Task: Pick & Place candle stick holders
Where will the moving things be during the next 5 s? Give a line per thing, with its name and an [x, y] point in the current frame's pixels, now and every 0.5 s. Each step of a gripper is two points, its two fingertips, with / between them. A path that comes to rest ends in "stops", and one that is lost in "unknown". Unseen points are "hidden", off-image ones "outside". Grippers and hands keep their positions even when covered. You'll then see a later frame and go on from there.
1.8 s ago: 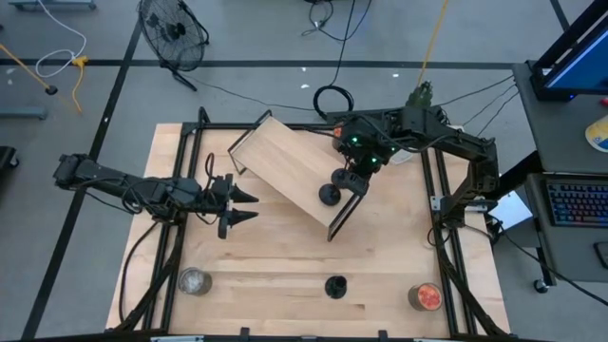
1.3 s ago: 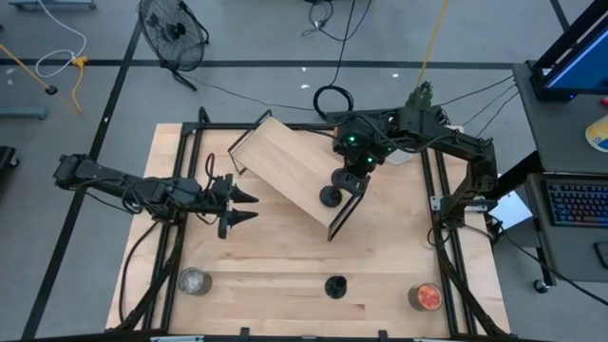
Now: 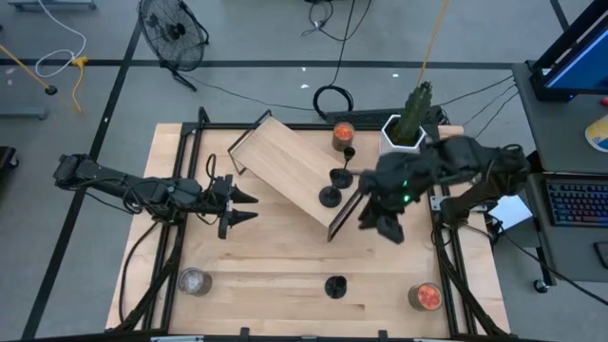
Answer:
black candlestick holder: [335, 287] [335, 287] [335, 287] [335, 287] [335, 287] [334, 288] [332, 291] [330, 293] [326, 254] [322, 187] [321, 136]
robot's right gripper: [358, 228]/[358, 221] [351, 254]/[352, 249] [349, 265]/[350, 260] [346, 269]/[348, 263] [342, 278]/[343, 273] [339, 280]/[341, 274] [341, 282]/[343, 276] [345, 278]/[345, 277] [339, 269]/[339, 269] [341, 191]/[341, 190] [352, 126]/[352, 125]

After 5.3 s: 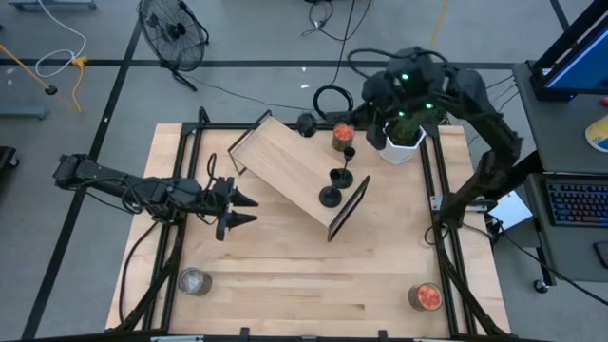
black candlestick holder: [323, 122] [323, 142] [322, 153] [323, 155] [321, 155] [318, 154] [316, 154] [315, 155] [314, 155] stops
robot's left gripper: [259, 205]/[258, 218] [259, 199]/[259, 211] [259, 197]/[259, 209] [259, 196]/[259, 209] [259, 195]/[259, 207] [258, 186]/[260, 198] [263, 154]/[270, 163] [291, 138]/[300, 149] [303, 132]/[311, 144] [315, 139]/[321, 152] [319, 141]/[324, 153]
robot's right gripper: [348, 119]/[348, 118] [339, 133]/[340, 132] [338, 143]/[338, 143] [339, 145]/[339, 145] [336, 146]/[336, 145] [333, 145]/[333, 144] [332, 144]/[332, 143] stops

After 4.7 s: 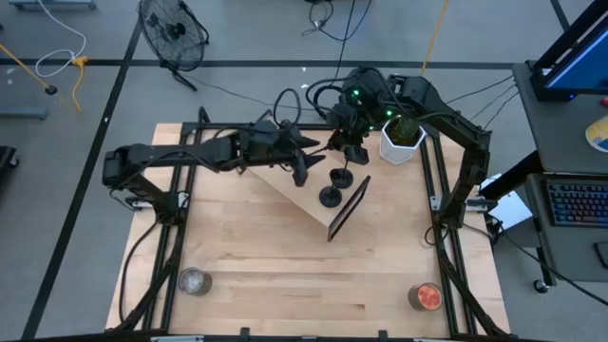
black candlestick holder: [313, 155] [308, 159] [304, 162] [302, 164] [300, 166] [298, 162] [300, 155] [310, 157] [307, 156] [315, 161] [317, 163]
robot's left gripper: [319, 143]/[324, 156] [319, 140]/[324, 153] [317, 146]/[321, 157] [320, 150]/[320, 153] [320, 155]/[320, 156] [316, 152]/[316, 153] [316, 140]/[316, 140] [322, 143]/[322, 143] [317, 144]/[317, 144] [324, 147]/[324, 147] [326, 151]/[326, 151]
robot's right gripper: [329, 143]/[329, 143] [327, 145]/[327, 145] [319, 153]/[319, 152] [318, 152]/[318, 151] [317, 154]/[316, 152] [319, 151]/[318, 142] [332, 136]/[331, 125] [354, 124]/[354, 113] stops

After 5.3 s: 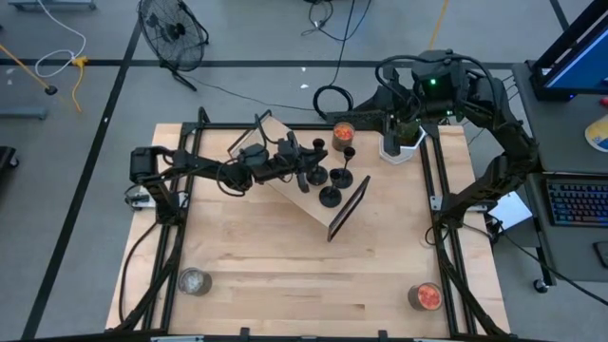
robot's left gripper: [327, 152]/[327, 153] [330, 155]/[330, 156] [329, 152]/[331, 157] [329, 152]/[332, 161] [328, 152]/[332, 164] [316, 150]/[323, 165] [293, 158]/[301, 174] [283, 158]/[291, 173] [282, 162]/[291, 175] stops
robot's right gripper: [352, 122]/[352, 111] [351, 121]/[351, 110] [351, 121]/[352, 110] [351, 121]/[352, 110] [352, 124]/[351, 113] [352, 126]/[351, 115] [352, 123]/[352, 112] [367, 80]/[372, 71] [347, 71]/[351, 64] [348, 86]/[351, 80] [346, 96]/[349, 90]

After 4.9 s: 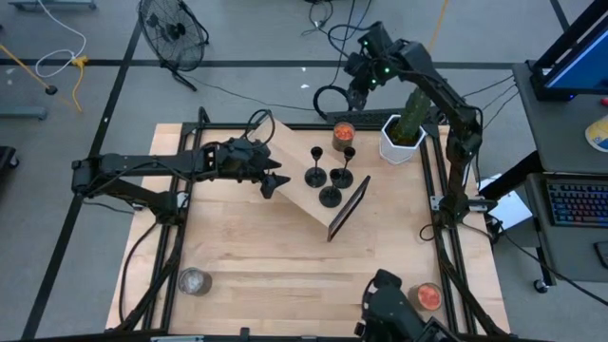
orange candle in glass jar: [343, 137] [343, 137] [343, 137] [343, 137] [343, 137] [343, 137] [343, 137] [343, 137] [344, 138] [344, 124] [345, 106]
robot's right gripper: [346, 92]/[349, 86] [347, 113]/[351, 108] [348, 121]/[352, 117] [347, 121]/[352, 117] [345, 119]/[350, 115] [347, 124]/[352, 121] [347, 126]/[352, 122] [348, 130]/[356, 126] [351, 131]/[353, 130] [354, 122]/[354, 122] [359, 103]/[359, 103]

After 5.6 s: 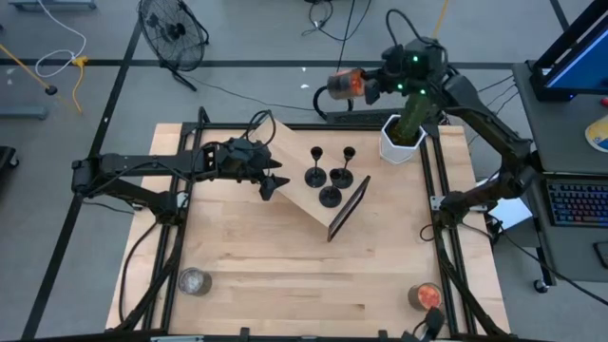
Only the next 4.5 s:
orange candle in glass jar: [346, 85] [310, 100] [300, 123] [301, 132] [300, 134] [299, 136] [298, 138] [296, 139] [292, 143] [289, 147]
robot's left gripper: [282, 165]/[289, 180] [278, 169]/[287, 182] [259, 177]/[270, 189] [267, 163]/[277, 176] [270, 150]/[280, 164] [266, 132]/[277, 148] [266, 130]/[279, 148] [279, 129]/[292, 149] [282, 129]/[294, 149] [284, 133]/[294, 154]
robot's right gripper: [360, 74]/[360, 74] [322, 84]/[322, 84] [309, 105]/[309, 105] [306, 115]/[306, 115] [305, 118]/[305, 118] [304, 119]/[304, 119] [304, 119]/[304, 119] [301, 121]/[301, 121] [296, 126]/[296, 126] [292, 132]/[292, 132]

